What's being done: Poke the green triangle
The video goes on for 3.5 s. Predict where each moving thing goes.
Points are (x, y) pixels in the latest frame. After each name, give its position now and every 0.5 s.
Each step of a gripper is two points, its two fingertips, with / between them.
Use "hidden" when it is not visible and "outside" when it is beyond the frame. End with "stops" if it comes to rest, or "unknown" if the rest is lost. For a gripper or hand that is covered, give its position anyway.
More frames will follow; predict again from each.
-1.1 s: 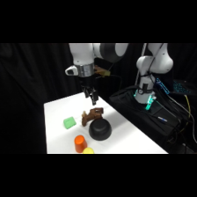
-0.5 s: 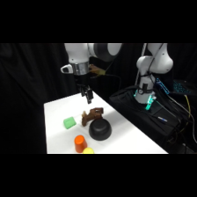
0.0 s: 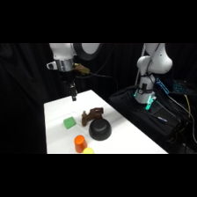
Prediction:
black robot gripper: (74, 100)/(70, 95) (64, 101)/(62, 97) (62, 108)/(61, 106) (64, 117)/(64, 116) (68, 124)/(67, 123) (67, 121)/(66, 120) (67, 111)/(66, 109) (68, 102)/(67, 98)

